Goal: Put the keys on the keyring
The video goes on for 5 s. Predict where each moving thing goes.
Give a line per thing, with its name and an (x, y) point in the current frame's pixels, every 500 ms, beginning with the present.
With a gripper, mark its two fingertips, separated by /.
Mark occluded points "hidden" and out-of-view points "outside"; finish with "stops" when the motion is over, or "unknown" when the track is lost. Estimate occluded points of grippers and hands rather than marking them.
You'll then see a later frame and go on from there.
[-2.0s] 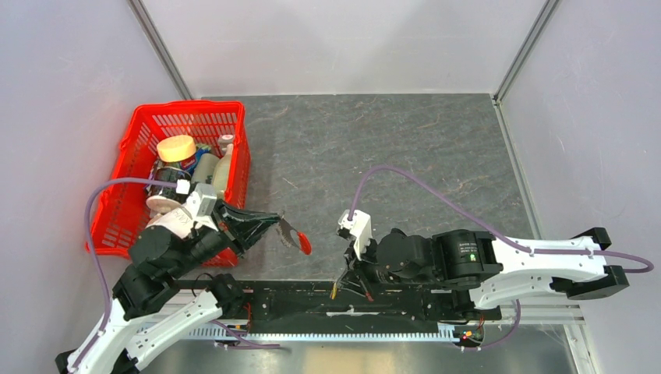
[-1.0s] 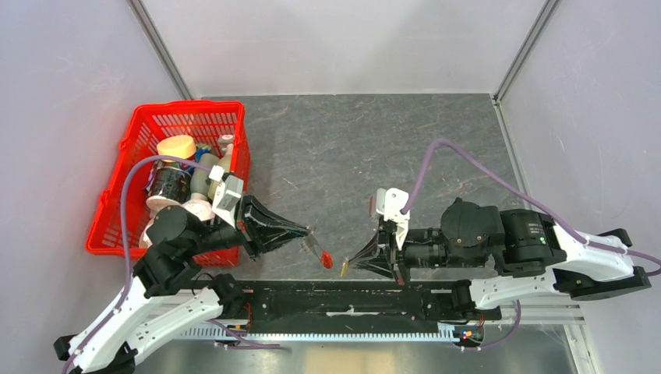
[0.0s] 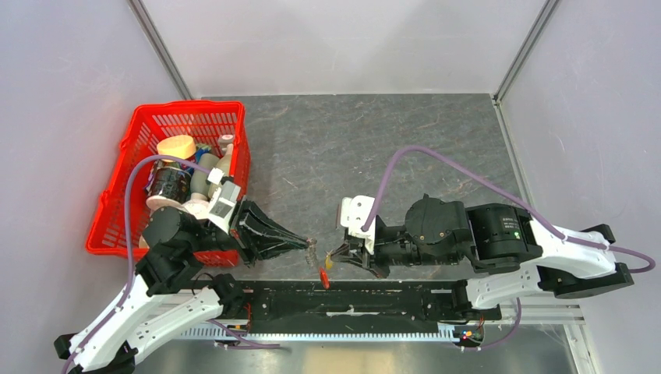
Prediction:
yellow key: (328, 261) (326, 256) (323, 251) (319, 251) (319, 252) (318, 253) (317, 254) (316, 255) stops
robot's right gripper: (331, 255)/(331, 255) (321, 246)/(321, 246) (318, 241)/(318, 241) (325, 247)/(325, 247) (324, 249)/(324, 249) (321, 250)/(321, 250) (319, 247)/(319, 247) (319, 249)/(319, 249) (322, 249)/(322, 249) (321, 253)/(321, 253) (328, 263)/(328, 245)

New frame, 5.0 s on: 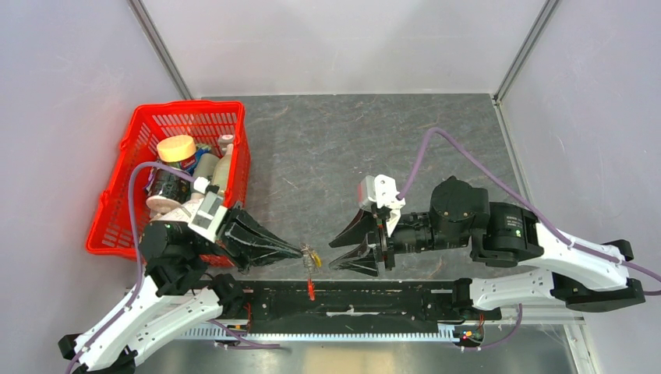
metal keyring holder with red handle: (309, 273) (308, 274) (308, 275) (308, 274) (309, 274) (311, 277) (316, 281) (318, 286) (311, 280) stops
yellow key: (316, 259) (315, 261) (313, 262) (312, 262) (310, 264) (315, 266) (322, 272) (325, 278) (319, 276) stops
robot's left gripper: (302, 251)/(302, 251) (302, 250)/(302, 250) (299, 252)/(299, 252) (298, 252)/(298, 252) (299, 252)/(299, 252) (301, 252)/(301, 252) (301, 245)/(298, 259) (306, 249)/(306, 262) stops
robot's right gripper: (329, 263)/(329, 244) (312, 260)/(310, 236) (310, 258)/(309, 247) (306, 258)/(305, 250) (304, 254)/(304, 252) (307, 255)/(307, 255) (321, 258)/(321, 258) (322, 265)/(322, 265) (314, 265)/(314, 265) stops

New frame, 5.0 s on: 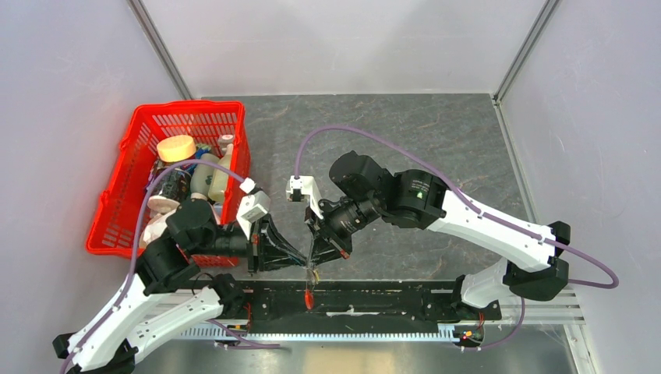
metal keyring holder with red handle: (309, 282) (308, 278) (310, 276) (310, 279) (308, 276) (308, 275) (317, 272) (337, 292) (358, 298) stops
yellow key: (316, 276) (313, 269) (315, 265) (316, 266) (315, 264) (316, 263) (322, 259) (351, 283) (390, 283) stops
robot's left gripper: (307, 260)/(307, 260) (306, 259)/(306, 259) (307, 254)/(307, 254) (307, 251)/(307, 251) (306, 249)/(306, 249) (307, 239)/(307, 239) (306, 236)/(306, 236) (306, 239)/(306, 239) (308, 242)/(308, 244) (316, 239)/(316, 243) (323, 237)/(323, 243)
robot's right gripper: (309, 265)/(309, 265) (313, 267)/(313, 256) (319, 258)/(319, 244) (315, 257)/(315, 248) (313, 255)/(313, 255) (314, 253)/(314, 253) (315, 250)/(315, 250) (316, 250)/(316, 250) (337, 246)/(339, 242) (369, 260)/(380, 253) (385, 276)/(400, 274)

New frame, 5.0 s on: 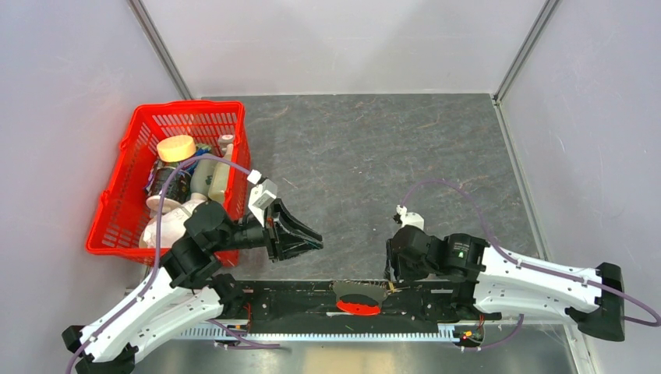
metal keyring holder with red handle: (358, 298) (358, 298) (358, 298) (358, 298) (359, 298) (360, 296) (355, 275) (349, 273) (344, 274) (342, 271) (339, 267)
yellow key: (390, 285) (390, 287) (390, 287) (389, 286) (388, 286) (385, 280) (372, 252) (354, 242) (342, 256) (338, 257) (334, 255)
robot's right gripper: (385, 276)/(400, 274) (386, 283)/(401, 283) (382, 287)/(398, 287) (384, 291)/(397, 291) (387, 292)/(389, 292) (389, 288)/(389, 288) (380, 258)/(380, 258) (360, 246)/(360, 246) (350, 262)/(350, 262) (345, 255)/(345, 255) (338, 249)/(338, 249)

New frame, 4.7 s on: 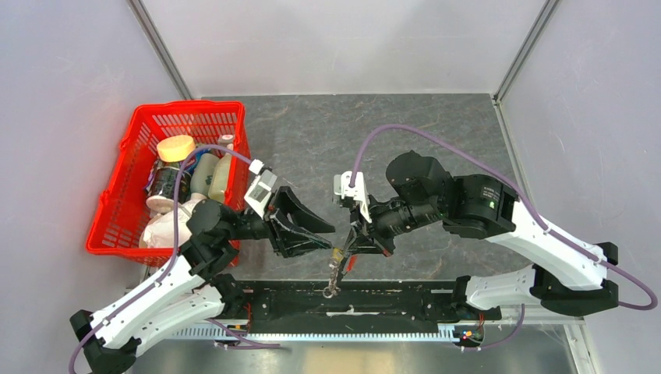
yellow key: (337, 255) (332, 254) (328, 254) (328, 254) (332, 255) (334, 254) (331, 255) (328, 259) (324, 264) stops
robot's left gripper: (334, 229)/(331, 242) (334, 234)/(331, 242) (334, 236)/(333, 240) (335, 238)/(333, 242) (337, 238)/(336, 242) (336, 242)/(336, 242) (334, 242)/(334, 242) (331, 249)/(331, 249) (330, 255)/(330, 255) stops
robot's right gripper: (343, 253)/(343, 253) (336, 245)/(336, 245) (334, 243)/(334, 243) (336, 241)/(336, 241) (336, 241)/(336, 241) (336, 241)/(336, 241) (342, 245)/(343, 231) (336, 247)/(338, 230) (331, 248)/(332, 236) (329, 251)/(329, 249) (328, 253)/(328, 250)

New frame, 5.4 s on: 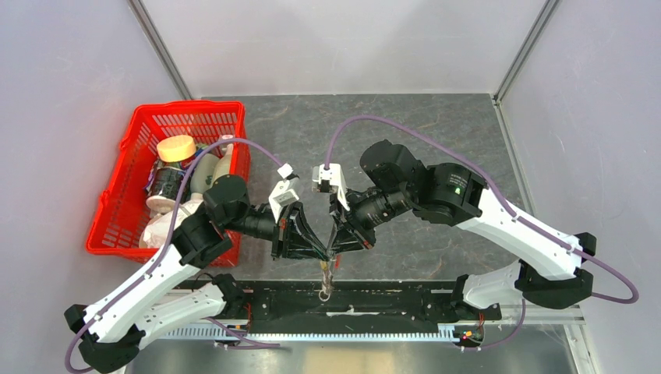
metal keyring holder with red handle: (329, 271) (336, 269) (338, 257) (344, 240) (346, 233) (341, 238) (342, 236) (341, 231) (341, 226) (343, 219) (345, 210)
yellow key: (323, 266) (324, 265) (333, 246) (340, 227) (338, 222) (336, 225) (336, 222) (336, 220) (335, 218) (334, 210) (335, 199)
robot's left gripper: (329, 256)/(329, 256) (329, 255)/(329, 255) (324, 238)/(324, 242) (327, 207)/(326, 222) (327, 189)/(326, 207) (335, 191)/(332, 213) (336, 200)/(333, 215) (335, 210)/(335, 210) (332, 210)/(332, 210) (329, 206)/(329, 206) (331, 200)/(331, 200)
robot's right gripper: (328, 253)/(328, 252) (329, 252)/(329, 252) (344, 229)/(344, 229) (343, 213)/(343, 213) (346, 207)/(346, 207) (345, 208)/(345, 208) (344, 206)/(344, 206) (343, 205)/(343, 205) (344, 196)/(344, 196) (341, 182)/(341, 182) (339, 174)/(339, 174)

